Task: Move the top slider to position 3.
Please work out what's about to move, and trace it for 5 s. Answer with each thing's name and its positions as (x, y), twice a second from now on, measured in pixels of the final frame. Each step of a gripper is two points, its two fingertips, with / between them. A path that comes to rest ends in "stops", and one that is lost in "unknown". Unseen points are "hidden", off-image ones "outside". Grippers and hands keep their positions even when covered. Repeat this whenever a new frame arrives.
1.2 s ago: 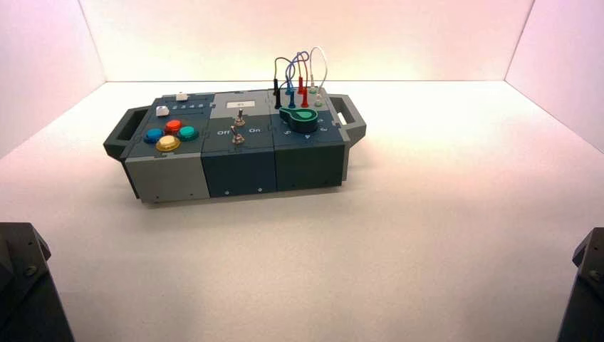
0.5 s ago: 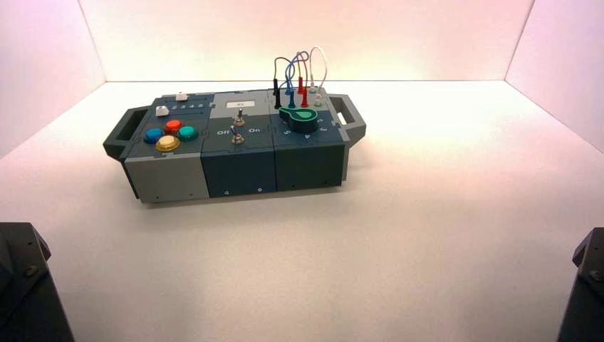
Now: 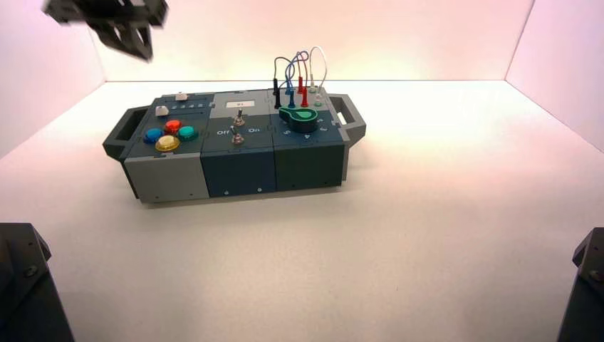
robot's left gripper: (142, 53)/(143, 53) (159, 80)/(159, 80) (162, 85)/(162, 85) (168, 86)/(168, 86) (174, 86)/(174, 86) (175, 87)/(175, 87) (175, 87)/(175, 87) (175, 87)/(175, 87) (175, 87)/(175, 87) (176, 88)/(176, 88) (130, 62)/(130, 62)

